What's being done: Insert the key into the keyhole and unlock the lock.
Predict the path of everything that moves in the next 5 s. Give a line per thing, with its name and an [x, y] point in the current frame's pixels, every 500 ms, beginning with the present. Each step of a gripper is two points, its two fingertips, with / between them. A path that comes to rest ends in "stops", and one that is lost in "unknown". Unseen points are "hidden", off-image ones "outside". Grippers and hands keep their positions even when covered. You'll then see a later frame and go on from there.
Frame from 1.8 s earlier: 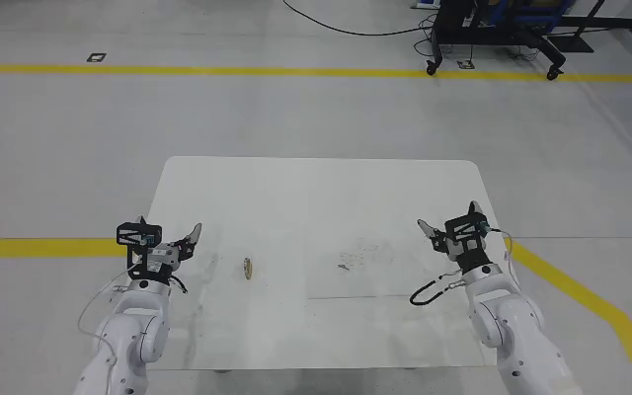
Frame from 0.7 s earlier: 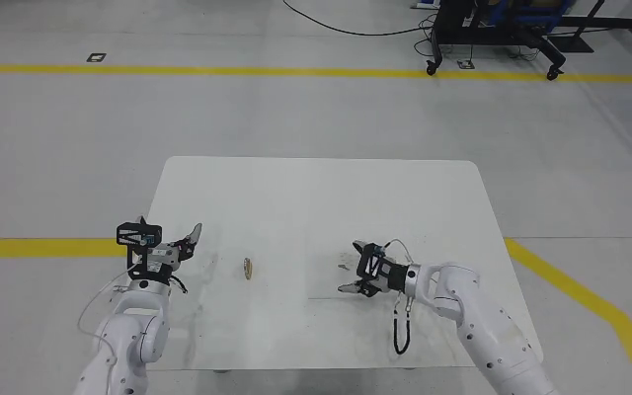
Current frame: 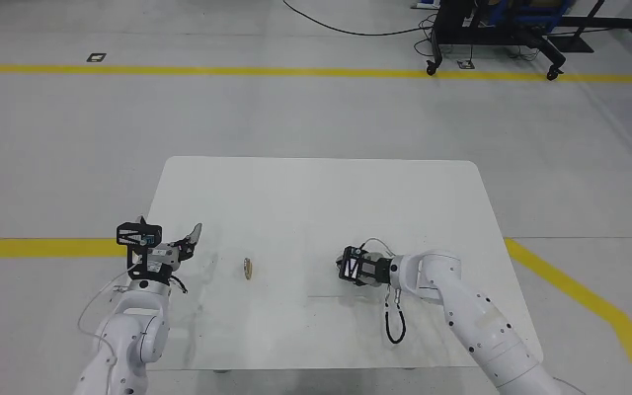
small silver key: hidden [346, 257] [346, 257] [346, 257] [346, 257] [346, 250] [348, 247] [348, 244] [353, 244] [357, 242] [352, 236]
white paper sheet: [355, 267] [357, 257] [357, 257] [357, 257] [357, 257] [357, 252] [358, 249] [359, 247] [366, 257] stops
robot's left gripper: [142, 220]/[205, 227] [142, 220]/[205, 227] [142, 220]/[205, 227] [142, 220]/[205, 227] [142, 220]/[205, 227] [159, 212]/[221, 225] [230, 205]/[285, 239] [271, 206]/[313, 250] [278, 217]/[314, 259] [255, 199]/[302, 236] [207, 197]/[260, 218]
robot's right gripper: [338, 265]/[338, 264] [342, 254]/[342, 253] [342, 254]/[342, 253] [342, 254]/[342, 253] [342, 254]/[342, 253] [341, 247]/[341, 246] [344, 245]/[344, 245] [344, 241]/[344, 241] [350, 241]/[350, 241] [354, 239]/[354, 238] [351, 221]/[351, 221]

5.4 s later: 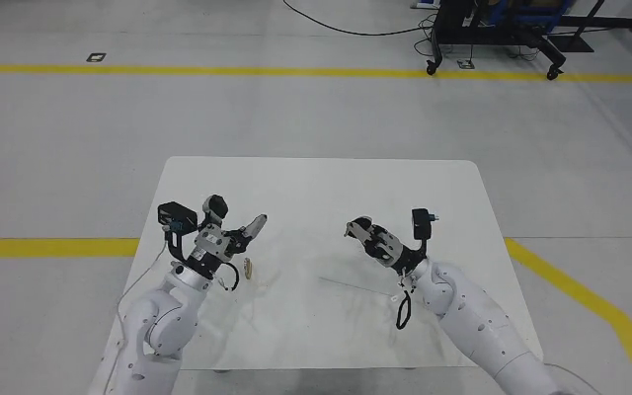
small silver key: [349, 232] [335, 222] [323, 217] [319, 220] [318, 219] [317, 216] [315, 218] [315, 220] [312, 220] [304, 213] [299, 211]
robot's left gripper: [220, 199]/[268, 221] [294, 213]/[295, 235] [305, 223]/[314, 244] [311, 224]/[314, 231] [311, 227]/[311, 227] [312, 227]/[312, 228] [309, 223]/[310, 231] [312, 227]/[312, 229] [309, 224]/[309, 224] [307, 223]/[307, 224] [294, 213]/[294, 213]
robot's right gripper: [349, 223]/[349, 222] [338, 212]/[338, 212] [327, 207]/[327, 207] [323, 209]/[323, 209] [321, 209]/[321, 208] [320, 205]/[320, 205] [318, 208]/[318, 208] [318, 210]/[318, 210] [317, 214]/[317, 214] [313, 219]/[313, 219] [320, 233]/[317, 213]

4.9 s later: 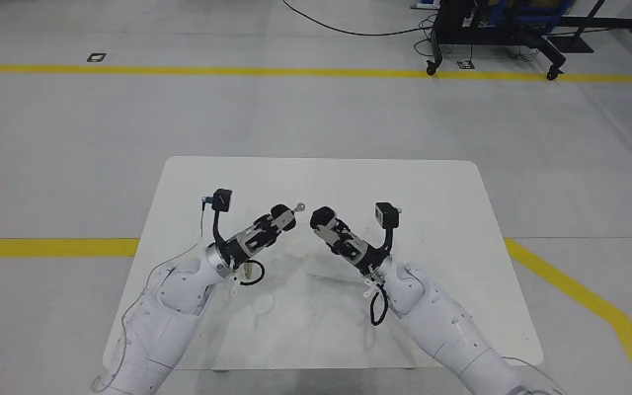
small silver key: [297, 208] [305, 219] [320, 252] [324, 252] [326, 254] [344, 238] [351, 232] stops
robot's left gripper: [294, 212]/[294, 213] [301, 222]/[301, 222] [316, 254]/[316, 254] [320, 253]/[321, 254] [320, 250]/[322, 255] [305, 238]/[316, 264] [241, 217]/[281, 247] [217, 261]/[267, 289] [236, 261]/[263, 275] [247, 269]/[248, 270] [246, 267]/[248, 268]
robot's right gripper: [318, 230]/[315, 213] [314, 242]/[317, 217] [330, 257]/[328, 237] [326, 261]/[325, 249] [325, 253]/[325, 253] [351, 232]/[351, 232] stops

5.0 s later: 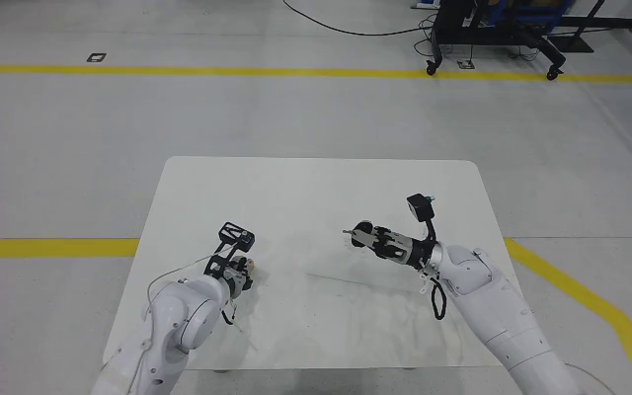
small silver key: [351, 232] [351, 232] [351, 232] [351, 232] [349, 232] [337, 227] [308, 210] [305, 210] [301, 210] [315, 207] [329, 206]
brass padlock: [248, 267] [248, 266] [250, 262] [261, 243] [272, 227] [283, 229] [294, 238] [290, 242] [285, 246] [295, 232] [305, 220]
robot's left gripper: [246, 267]/[248, 268] [240, 263]/[255, 270] [247, 263]/[248, 263] [252, 247]/[253, 247] [267, 225]/[268, 225] [279, 223]/[279, 223] [293, 234]/[293, 234] [287, 232]/[287, 232] [292, 231]/[292, 231] [310, 209]/[310, 208] [304, 207]/[304, 206]
robot's right gripper: [351, 232]/[351, 232] [351, 232]/[351, 232] [351, 232]/[351, 232] [351, 232]/[351, 232] [351, 232]/[351, 232] [337, 228]/[337, 228] [308, 206]/[308, 206] [295, 218]/[294, 218] [302, 211]/[302, 211] [327, 206]/[327, 206] [330, 203]/[330, 203]

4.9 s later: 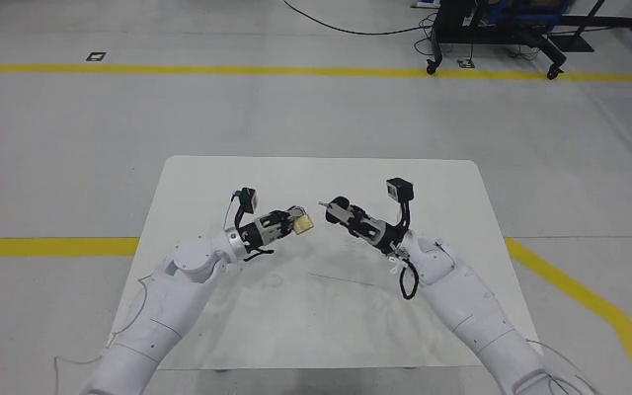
small silver key: [326, 204] [337, 211] [340, 212] [336, 217] [334, 230] stops
brass padlock: [301, 221] [314, 217] [317, 215] [322, 220] [325, 219] stops
robot's left gripper: [305, 211]/[305, 211] [319, 215]/[319, 214] [325, 212]/[325, 211] [328, 217]/[328, 216] [333, 218]/[333, 217] stops
robot's right gripper: [327, 206]/[327, 205] [336, 211]/[336, 210] [340, 212]/[340, 212] [332, 225]/[332, 225] stops

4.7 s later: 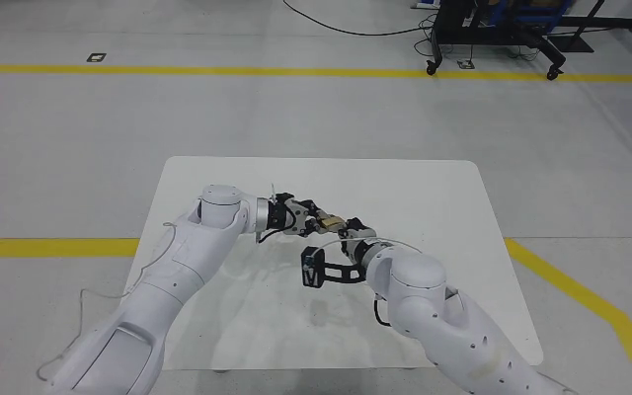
small silver key: [337, 229] [336, 228] [335, 228] [335, 227] [335, 228] [333, 229] [333, 228] [332, 225] [332, 220] stops
brass padlock: [330, 221] [329, 220] [328, 220] [327, 219] [328, 220] [327, 222] [326, 221] [324, 217] [323, 213] stops
robot's left gripper: [335, 220]/[335, 219] [334, 220]/[335, 220] [334, 219]/[334, 218] [333, 219]/[333, 218] [332, 217]/[332, 216] [332, 218]/[332, 218] [333, 224]/[333, 223] [330, 214]/[330, 213] [324, 204]/[324, 204] stops
robot's right gripper: [338, 226]/[338, 225] [335, 225]/[335, 225] [329, 254]/[337, 200] [327, 261]/[340, 195] [336, 252]/[344, 216] [328, 242]/[329, 242] [330, 235]/[331, 235] [332, 242]/[337, 215] [328, 244]/[360, 192] [333, 222]/[340, 211] [332, 221]/[333, 219]

